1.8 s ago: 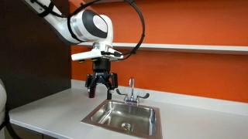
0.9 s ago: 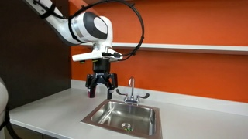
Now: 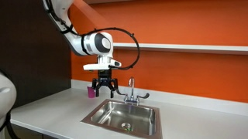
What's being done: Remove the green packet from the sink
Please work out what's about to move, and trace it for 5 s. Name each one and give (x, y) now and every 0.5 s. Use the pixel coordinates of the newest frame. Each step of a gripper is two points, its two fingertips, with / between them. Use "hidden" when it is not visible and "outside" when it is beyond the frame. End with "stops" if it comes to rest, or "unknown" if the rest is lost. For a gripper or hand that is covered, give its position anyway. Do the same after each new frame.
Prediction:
gripper: (112, 98)/(98, 97) (114, 103)/(102, 102) (117, 110)/(105, 108) (121, 115)/(109, 114) (123, 120)/(112, 118) (124, 125)/(113, 123) (124, 125)/(113, 123) (124, 126)/(112, 123) (120, 127)/(110, 123) (117, 130)/(109, 124) (120, 131)/(113, 124)

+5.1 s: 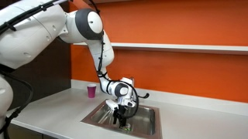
green packet: (124, 130) (124, 130) (124, 130) (124, 130) (124, 130) (124, 130) (124, 130) (124, 128) (126, 122) (124, 117) (119, 112)
gripper: (120, 131)/(115, 125) (121, 133)/(117, 126) (121, 134)/(118, 127) (122, 135)/(119, 128) (123, 136)/(120, 129) (123, 134)/(121, 131) (123, 134)/(121, 131) (124, 131)/(123, 128) (126, 125)/(125, 122) (126, 120)/(124, 117) (124, 115)/(121, 114)

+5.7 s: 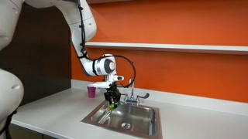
green packet: (113, 106) (106, 104) (101, 101) (91, 100) (82, 100) (81, 103) (80, 105) stops
gripper: (116, 108)/(112, 107) (109, 105)/(105, 105) (104, 101)/(99, 102) (94, 99)/(89, 100) (86, 99)/(80, 101) (84, 102)/(78, 104) (83, 105)/(78, 106) (83, 105)/(78, 107) (87, 103)/(76, 106) (93, 100)/(81, 102) (99, 103)/(86, 105)

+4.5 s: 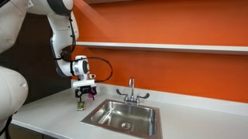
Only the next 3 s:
gripper: (93, 100)/(82, 102) (99, 104)/(87, 105) (104, 115)/(91, 115) (106, 120)/(92, 119) (107, 121)/(94, 119) (108, 122)/(95, 120) (109, 119)/(96, 116)

